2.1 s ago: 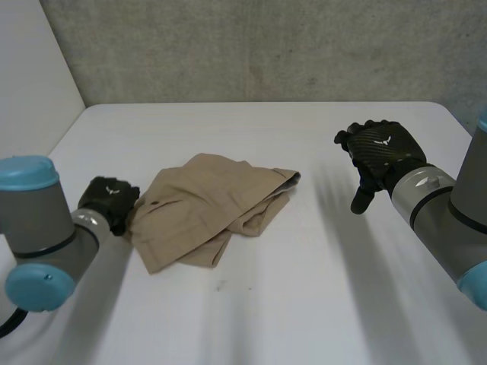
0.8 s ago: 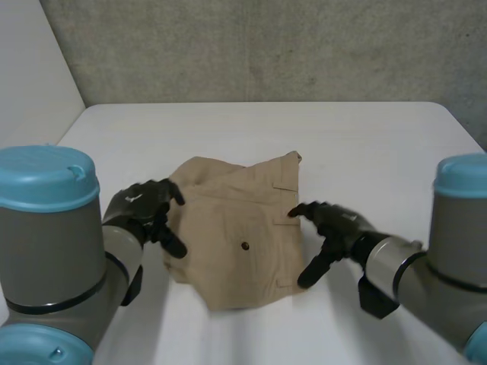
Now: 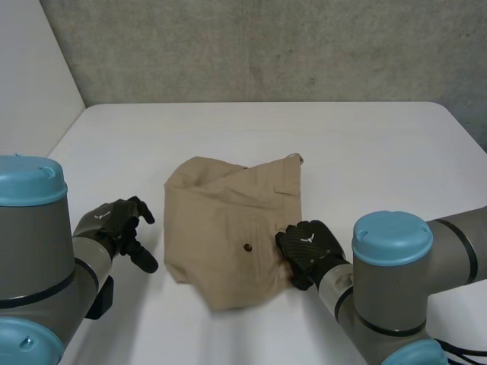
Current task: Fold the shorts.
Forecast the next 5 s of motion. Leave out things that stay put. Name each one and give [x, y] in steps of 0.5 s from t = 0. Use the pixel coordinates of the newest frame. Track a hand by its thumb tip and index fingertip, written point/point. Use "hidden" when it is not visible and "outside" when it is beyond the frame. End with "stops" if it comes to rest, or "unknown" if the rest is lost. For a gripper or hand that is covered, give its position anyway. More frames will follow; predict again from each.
khaki shorts: [234, 230] [227, 207] [237, 190] [230, 164] [223, 138] [221, 141] [241, 226] [247, 207] [245, 206] [245, 203] [244, 200]
left black-gloved robot hand: [154, 268]/[151, 222] [169, 282]/[170, 241] [208, 269]/[202, 231] [143, 185]/[143, 154] [78, 101]/[84, 77] [51, 62]/[61, 42] [156, 162]/[161, 132] [175, 150]/[183, 81] [174, 278]/[193, 211] [179, 297]/[196, 237] [189, 257]/[200, 228]
right black-gloved robot hand: [295, 283]/[281, 249] [292, 178]/[279, 147] [293, 128]/[283, 102] [344, 92]/[334, 68] [395, 56]/[385, 35] [418, 55]/[407, 35] [344, 161]/[331, 134] [340, 149]/[328, 110] [355, 250]/[334, 210] [350, 251]/[334, 223] [347, 223]/[336, 204]

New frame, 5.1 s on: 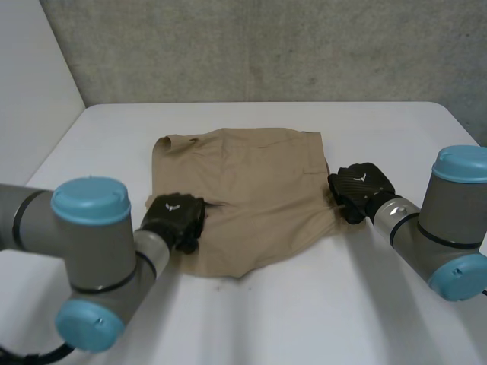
khaki shorts: [243, 199] [243, 200] [243, 198] [243, 192] [243, 190] [242, 195] [239, 203] [237, 208] stops
left black-gloved robot hand: [191, 249]/[201, 227] [194, 229]/[203, 203] [180, 296]/[197, 248] [191, 265]/[203, 231] [193, 246]/[201, 223] [185, 245]/[192, 226] [175, 251]/[183, 233] [177, 276]/[189, 244] [179, 309]/[194, 261] [165, 303]/[175, 272] [161, 285]/[170, 263]
right black-gloved robot hand: [346, 217]/[336, 200] [349, 219]/[340, 202] [350, 221]/[340, 204] [350, 224]/[340, 206] [350, 224]/[340, 206] [350, 231]/[340, 211] [351, 241]/[339, 218] [352, 243]/[339, 220] [354, 237]/[340, 216] stops

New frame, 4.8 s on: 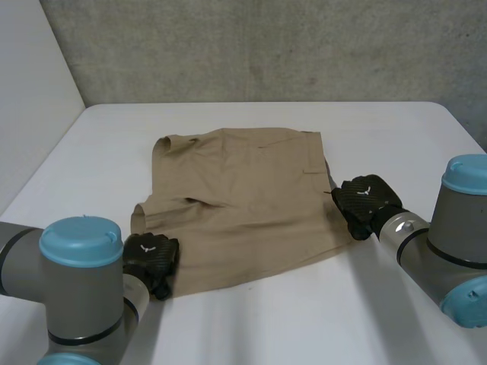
khaki shorts: [237, 209] [237, 202] [237, 196] [238, 194] [244, 212] [250, 222] [256, 223] [263, 202] [261, 206] [279, 208] [297, 211]
left black-gloved robot hand: [164, 295]/[174, 272] [156, 271]/[164, 249] [148, 246]/[154, 226] [137, 235]/[143, 213] [113, 275]/[127, 245] [135, 232]/[148, 206] [167, 178]/[178, 156] [189, 161]/[205, 123] [190, 153]/[210, 83] [180, 186]/[198, 113] [171, 219]/[187, 142]
right black-gloved robot hand: [356, 236]/[342, 213] [350, 237]/[337, 214] [344, 239]/[332, 215] [345, 240]/[333, 217] [377, 238]/[362, 223] [378, 224]/[366, 210] [370, 204]/[362, 188] [367, 179]/[356, 150] [383, 181]/[372, 122] [385, 176]/[372, 134] [388, 172]/[373, 146]

